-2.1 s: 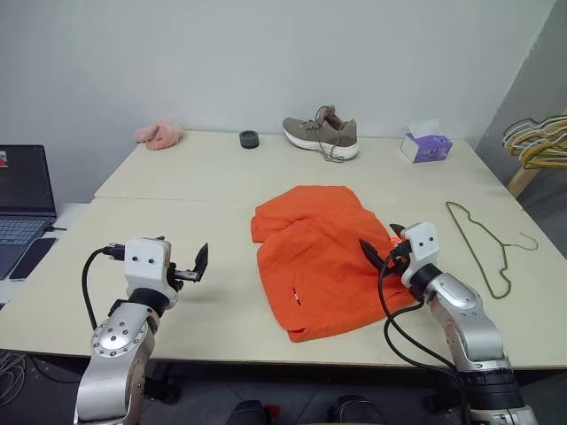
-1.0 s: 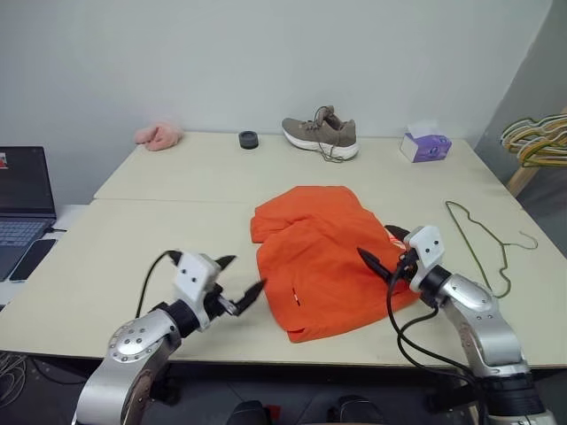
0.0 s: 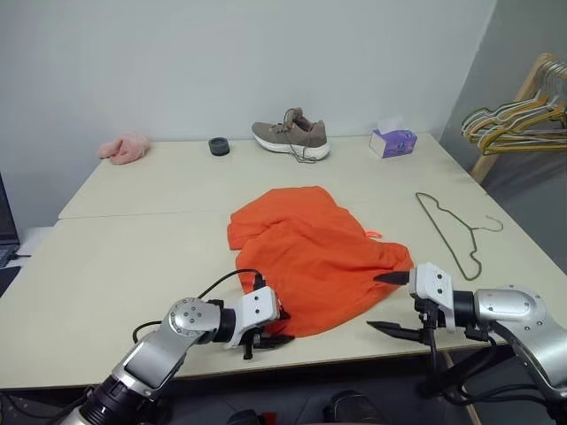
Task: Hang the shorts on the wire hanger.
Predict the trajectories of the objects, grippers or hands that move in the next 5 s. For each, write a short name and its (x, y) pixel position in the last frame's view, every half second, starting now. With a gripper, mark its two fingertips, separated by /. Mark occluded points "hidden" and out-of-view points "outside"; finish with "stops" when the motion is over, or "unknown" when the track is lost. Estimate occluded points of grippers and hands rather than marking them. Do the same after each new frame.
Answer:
orange shorts: (309, 262) (299, 251) (288, 245) (272, 208) (258, 172) (261, 218) (263, 264) (264, 279) (265, 286) (259, 290) (248, 295)
green wire hanger: (458, 234) (455, 231) (454, 230) (456, 227) (458, 227) (461, 231) (464, 236) (469, 237) (470, 237) (461, 233) (444, 226)
left gripper: (291, 316)/(296, 337) (260, 289)/(265, 300) (232, 272)/(235, 278) (201, 199)/(204, 203) (182, 129)/(184, 134) (184, 232)/(186, 236) (186, 334)/(189, 339) (196, 349)/(200, 363) (218, 304)/(227, 338) (251, 242)/(267, 285) (281, 221)/(294, 262)
right gripper: (373, 279)/(366, 321) (371, 264)/(370, 292) (365, 254)/(365, 271) (355, 195)/(352, 207) (340, 148)/(338, 155) (341, 219)/(340, 225) (342, 290)/(342, 296) (337, 312)/(345, 331) (337, 272)/(343, 309) (400, 219)/(380, 242) (470, 231)/(440, 234)

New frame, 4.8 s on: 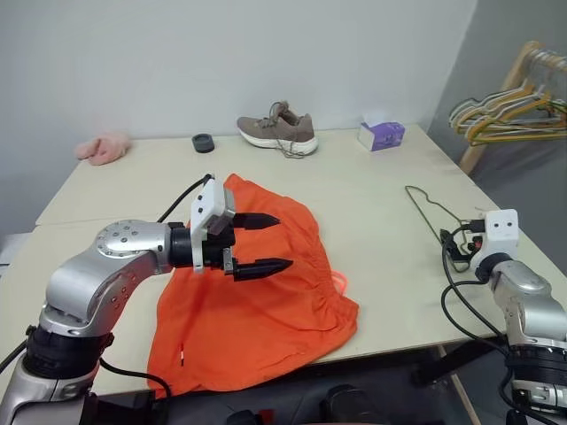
green wire hanger: (447, 226) (440, 226) (436, 227) (386, 229) (336, 231) (291, 233) (289, 234) (287, 235) (288, 246) (296, 252) (299, 255)
left gripper: (281, 220)/(294, 262) (282, 221)/(295, 263) (283, 221)/(295, 263) (264, 224)/(277, 259) (244, 227)/(258, 254) (237, 240)/(249, 263) (242, 257)/(251, 271) (248, 274)/(252, 280) (246, 276)/(250, 280) (252, 273)/(255, 278) (254, 275)/(257, 280)
right gripper: (474, 228)/(441, 230) (463, 235)/(438, 239) (447, 244)/(437, 248) (410, 236)/(404, 239) (373, 227)/(371, 231) (339, 220)/(340, 223) (335, 221)/(337, 232) (331, 223)/(335, 241) (350, 225)/(350, 265) (342, 252)/(341, 286) (339, 271)/(338, 285)

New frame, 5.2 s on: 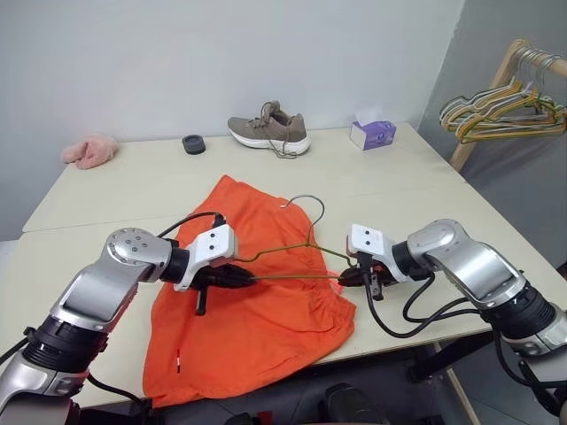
orange shorts: (245, 297) (245, 297) (241, 300) (236, 303) (236, 302) (234, 302) (232, 302) (231, 302) (221, 302) (214, 297) (207, 293)
green wire hanger: (299, 256) (322, 248) (351, 256) (375, 268) (374, 277) (378, 279) (384, 282) (388, 284) (358, 281) (339, 273) (320, 266)
left gripper: (254, 276)/(257, 282) (240, 239)/(251, 270) (221, 245)/(235, 272) (216, 256)/(230, 283) (215, 259)/(229, 286) (223, 260)/(235, 289) (229, 262)/(240, 293) (226, 266)/(237, 297) (221, 262)/(234, 292) (224, 263)/(238, 292) (227, 264)/(243, 292)
right gripper: (339, 277)/(338, 282) (357, 281)/(355, 285) (382, 294)/(380, 299) (405, 310)/(403, 314) (404, 323)/(402, 327) (406, 326)/(404, 331) (410, 331)/(408, 335) (414, 334)/(413, 339) (385, 332)/(383, 336) (362, 326)/(359, 330) (338, 319)/(335, 324)

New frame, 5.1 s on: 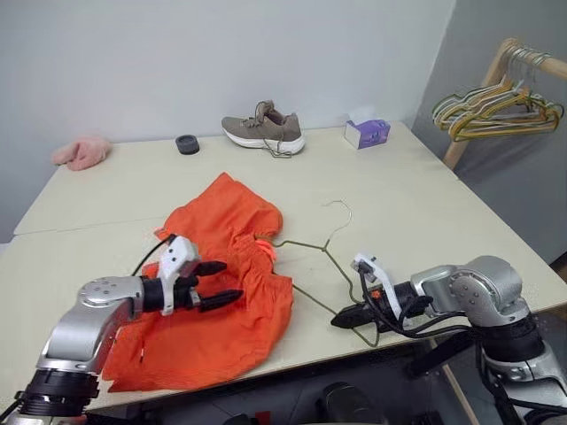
orange shorts: (206, 292) (217, 291) (228, 293) (232, 293) (231, 295) (230, 296) (228, 296) (226, 297) (223, 296) (222, 295) (224, 281)
green wire hanger: (316, 265) (333, 257) (353, 251) (369, 257) (356, 266) (340, 274) (358, 278) (376, 282) (355, 278) (325, 271) (308, 236)
left gripper: (228, 265)/(244, 292) (238, 264)/(252, 290) (239, 258)/(254, 283) (211, 246)/(230, 265) (192, 235)/(212, 253) (193, 236)/(214, 255) (201, 242)/(219, 263) (208, 248)/(225, 270) (207, 246)/(224, 268) (206, 244)/(223, 266) (198, 239)/(218, 259)
right gripper: (333, 318)/(330, 322) (346, 307)/(344, 311) (365, 298)/(363, 302) (382, 302)/(379, 307) (374, 312)/(372, 316) (366, 323)/(364, 327) (383, 329)/(381, 333) (401, 334)/(398, 339) (379, 328)/(376, 333) (346, 319)/(343, 323) (326, 285)/(324, 289)

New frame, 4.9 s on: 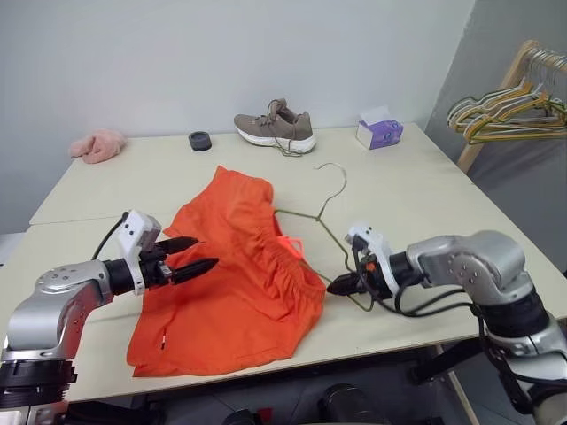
orange shorts: (225, 281) (218, 283) (218, 278) (212, 281) (211, 286) (210, 291) (210, 292) (207, 290) (209, 290) (224, 289) (242, 286)
green wire hanger: (311, 236) (298, 237) (287, 227) (276, 239) (269, 250) (267, 251) (270, 245) (271, 213) (270, 211) (266, 212) (262, 214)
left gripper: (199, 240)/(220, 259) (193, 237)/(214, 256) (179, 214)/(202, 236) (177, 207)/(193, 241) (205, 228)/(216, 262) (218, 259)/(221, 264) (221, 258)/(225, 262) (227, 237)/(229, 240) (226, 236)/(229, 239) (222, 244)/(224, 246) (217, 253)/(219, 256)
right gripper: (329, 285)/(326, 290) (316, 283)/(314, 288) (316, 260)/(315, 263) (317, 256)/(315, 259) (314, 258)/(313, 262) (310, 257)/(309, 260) (318, 255)/(317, 277) (340, 267)/(326, 298) (308, 284)/(288, 298) (319, 268)/(304, 278) (336, 245)/(329, 251)

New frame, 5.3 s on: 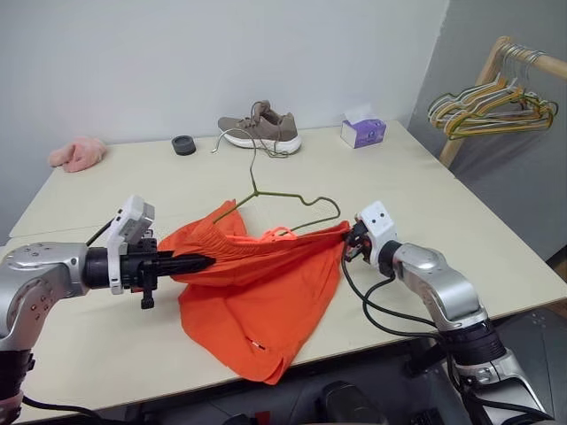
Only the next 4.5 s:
orange shorts: (253, 285) (257, 285) (257, 285) (257, 285) (258, 284) (257, 285) (257, 285) (257, 285) (257, 285) (273, 282)
green wire hanger: (259, 215) (257, 226) (253, 237) (252, 244) (252, 248) (255, 257) (258, 264) (259, 263) (260, 265) (291, 247)
left gripper: (214, 259)/(216, 261) (212, 270)/(215, 273) (207, 276)/(209, 280) (204, 276)/(206, 280) (198, 274)/(201, 277) (205, 278)/(208, 281) (212, 281)/(214, 284) (214, 281)/(216, 284) (211, 272)/(216, 280) (183, 215)/(198, 232)
right gripper: (346, 232)/(344, 236) (348, 230)/(345, 233) (348, 232)/(346, 236) (349, 234)/(346, 237) (344, 232)/(341, 236) (335, 237)/(332, 254) (326, 247)/(322, 275) (299, 255)/(299, 282) (297, 260)/(297, 267) (335, 255)/(332, 260)

